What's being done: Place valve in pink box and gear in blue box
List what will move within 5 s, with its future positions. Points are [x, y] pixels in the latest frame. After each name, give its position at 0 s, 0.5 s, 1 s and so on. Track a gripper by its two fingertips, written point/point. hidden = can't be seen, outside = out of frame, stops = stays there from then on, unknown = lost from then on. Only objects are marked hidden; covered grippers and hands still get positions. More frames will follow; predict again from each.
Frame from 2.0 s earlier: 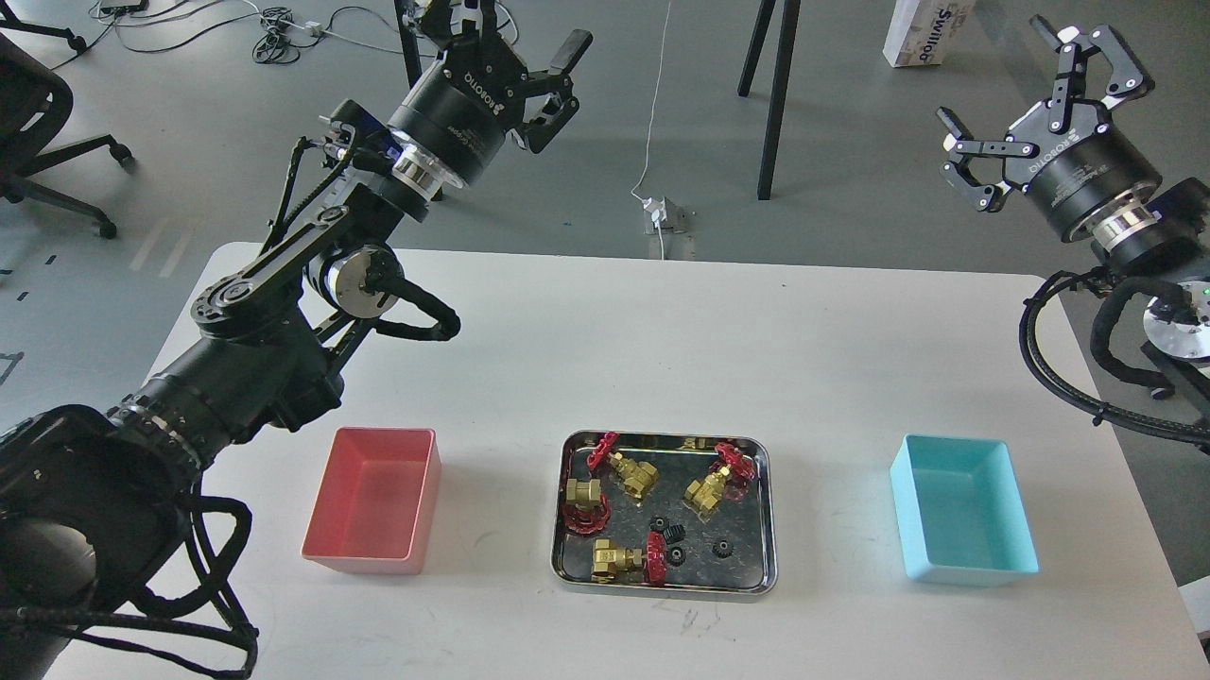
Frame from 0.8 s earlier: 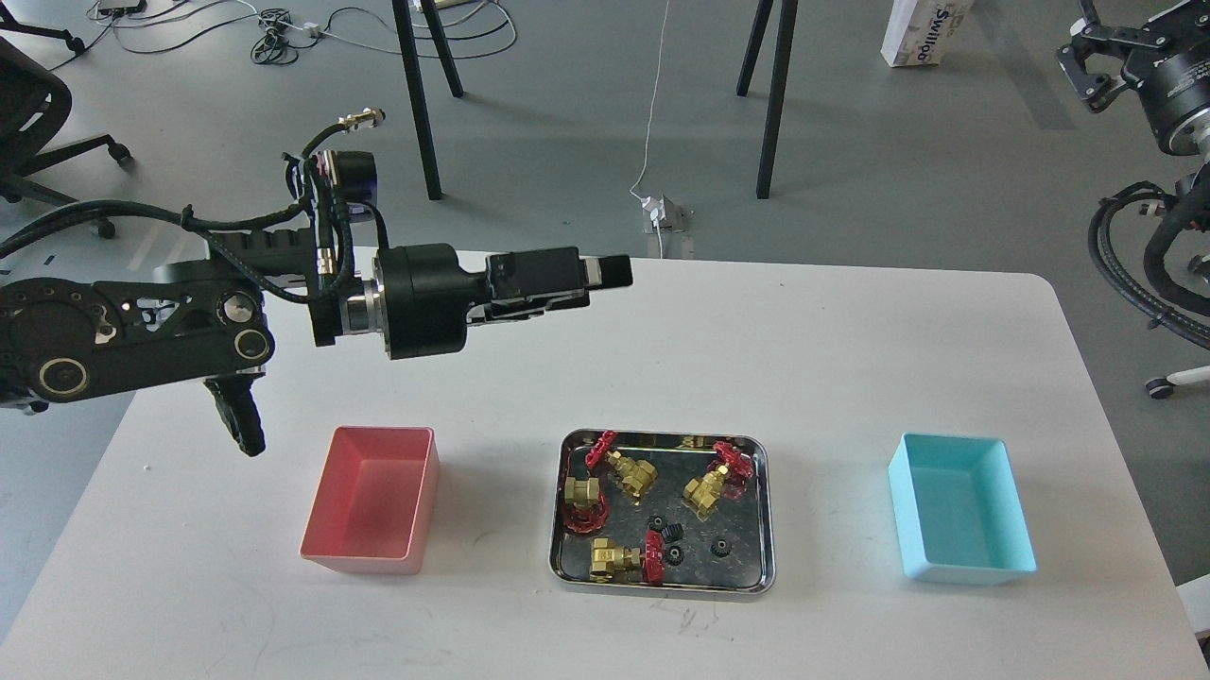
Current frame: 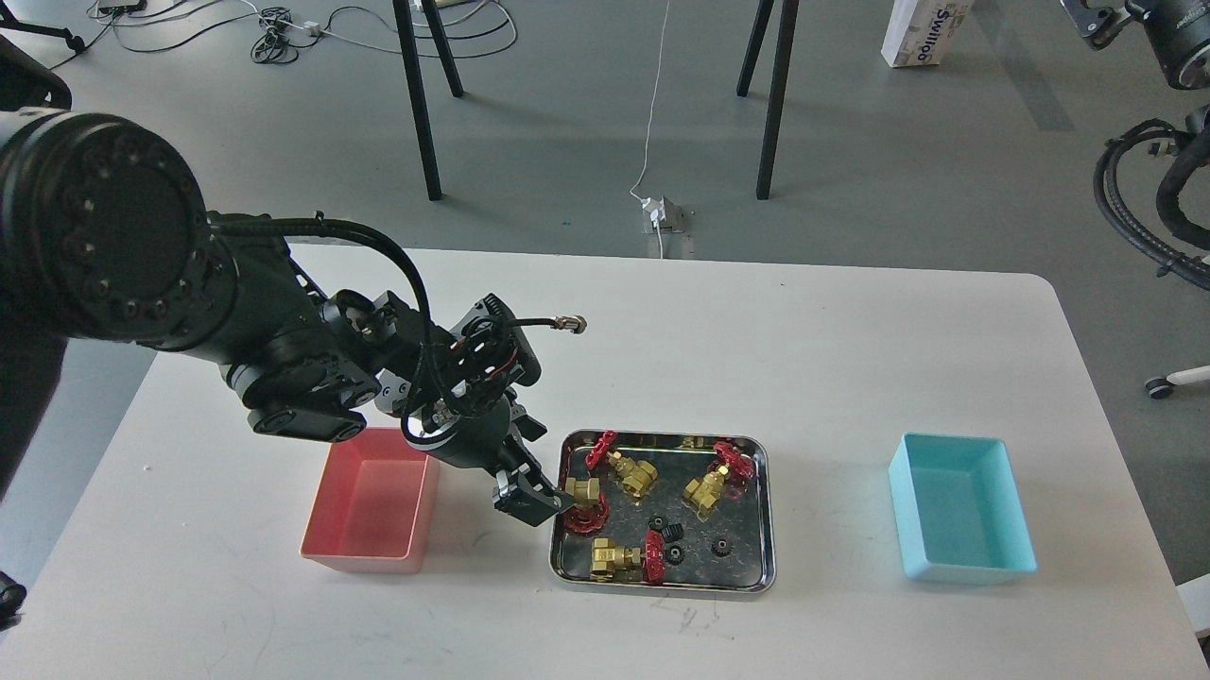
brass valve with red handwheel: [584, 504] [584, 504] [584, 504] [584, 504] [584, 504] [584, 504] [584, 503] [589, 494] [583, 482] [525, 419] [416, 438]
robot's left gripper: [549, 500]/[522, 438] [574, 515]/[547, 457] [581, 523]/[558, 477] [576, 523]/[558, 488] [582, 509]/[567, 480] [583, 506]/[571, 484] [580, 501]/[571, 483] [579, 490]/[570, 473] [575, 482]/[566, 466] [514, 410]/[502, 395] [402, 431]/[390, 416]
robot's right gripper: outside outside outside/[994, 45] outside/[993, 48] outside/[999, 57] outside/[1000, 65] outside/[999, 70] outside/[999, 70] outside/[997, 73] outside outside/[1004, 19]

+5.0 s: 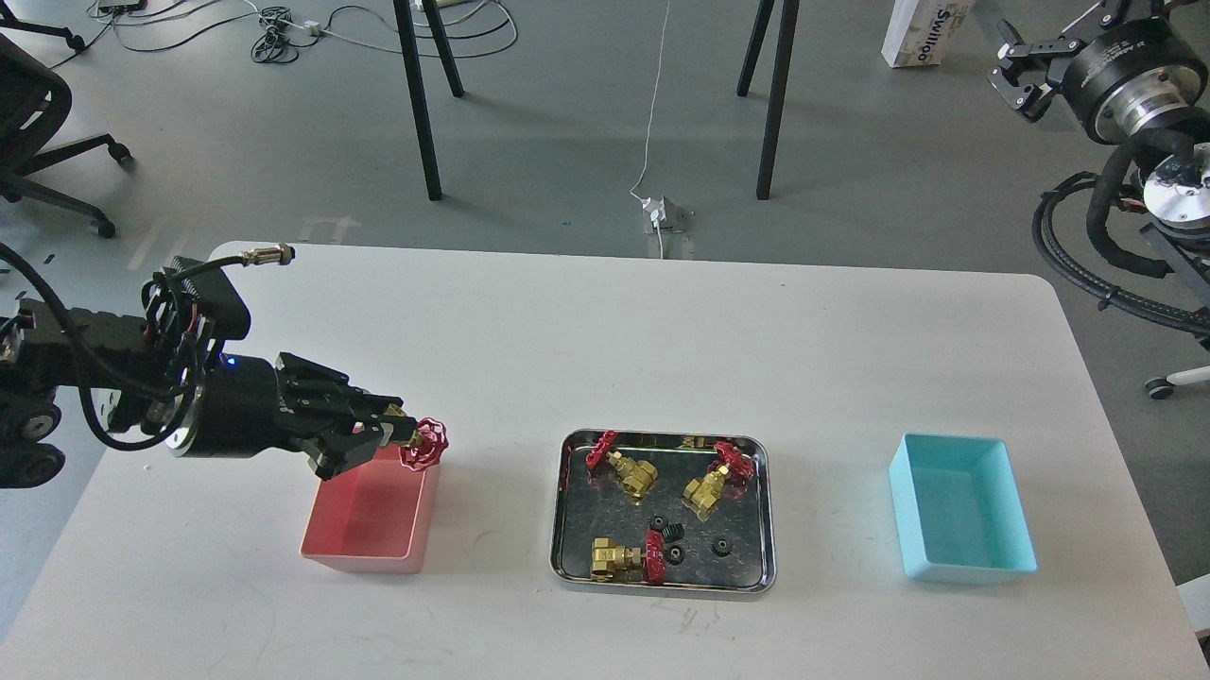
brass valve with red handwheel: [414, 438] [386, 455] [367, 465] [368, 479] [373, 496] stops
robot's left gripper: [400, 432]/[389, 417] [369, 455]/[357, 440] [352, 467]/[340, 452] [357, 487]/[346, 471] [365, 503]/[347, 477] [371, 457]/[338, 421] [408, 201]/[368, 199] outside [745, 38]/[759, 123] [727, 90]/[741, 170] [731, 91]/[743, 171]
robot's right gripper: outside/[1005, 20] outside outside/[986, 31] outside/[979, 69] [1072, 7]/[983, 81] [1073, 10]/[984, 84] outside/[936, 59] [732, 272]/[786, 295] [751, 482]/[800, 435] [741, 534]/[766, 492] [696, 552]/[718, 509]

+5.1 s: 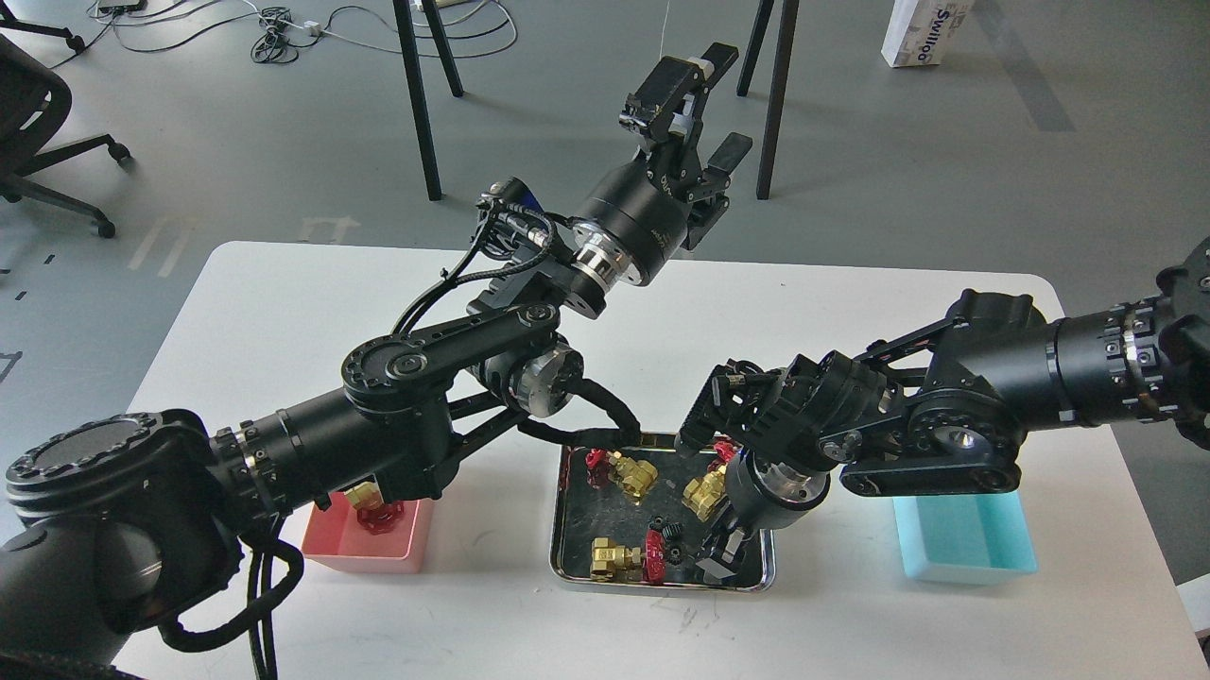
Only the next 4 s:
robot's right gripper: [700, 558]/[722, 515] [708, 558]/[727, 517] [707, 565]/[725, 528] [708, 565]/[721, 537] [712, 560]/[720, 544] [711, 550]/[715, 542] [726, 417]/[732, 412] [961, 422]/[968, 421] [946, 455]/[1014, 456]

